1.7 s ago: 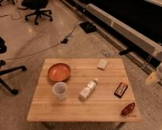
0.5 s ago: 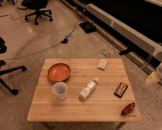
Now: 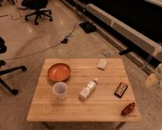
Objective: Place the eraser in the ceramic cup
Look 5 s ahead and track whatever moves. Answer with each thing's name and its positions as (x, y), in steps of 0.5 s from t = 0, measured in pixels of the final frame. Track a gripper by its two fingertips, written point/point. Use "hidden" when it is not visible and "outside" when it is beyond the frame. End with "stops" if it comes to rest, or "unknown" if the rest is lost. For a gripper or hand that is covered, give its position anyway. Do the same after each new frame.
robot's right gripper: (146, 85)/(158, 84) (145, 85)/(156, 85) (144, 87)/(154, 86) (143, 88)/(153, 87) (142, 89)/(152, 88) (141, 90)/(151, 88) (139, 90)/(149, 89) (138, 91)/(148, 89) (137, 93)/(146, 90) (135, 94)/(144, 91) (134, 95)/(143, 92)

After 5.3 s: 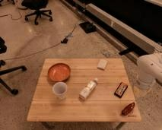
robot's right gripper: (133, 96)/(143, 93) (130, 99)/(143, 94) (129, 101)/(141, 96) (127, 103)/(139, 98) (125, 104)/(136, 98) (122, 104)/(137, 96) (117, 96)/(133, 93) (113, 92)/(129, 91) (112, 88)/(129, 89) (112, 85)/(128, 87) (116, 86)/(123, 87)

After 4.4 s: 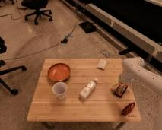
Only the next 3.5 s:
black eraser with orange label: (121, 90) (121, 89) (122, 89) (122, 88) (122, 88) (123, 88) stops
robot's right gripper: (112, 86)/(128, 87) (115, 86)/(124, 87) (120, 87)/(121, 87) (121, 87)/(122, 87) (122, 83)/(123, 82) (122, 80)/(125, 79) (120, 82)/(124, 80) (118, 82)/(122, 80)

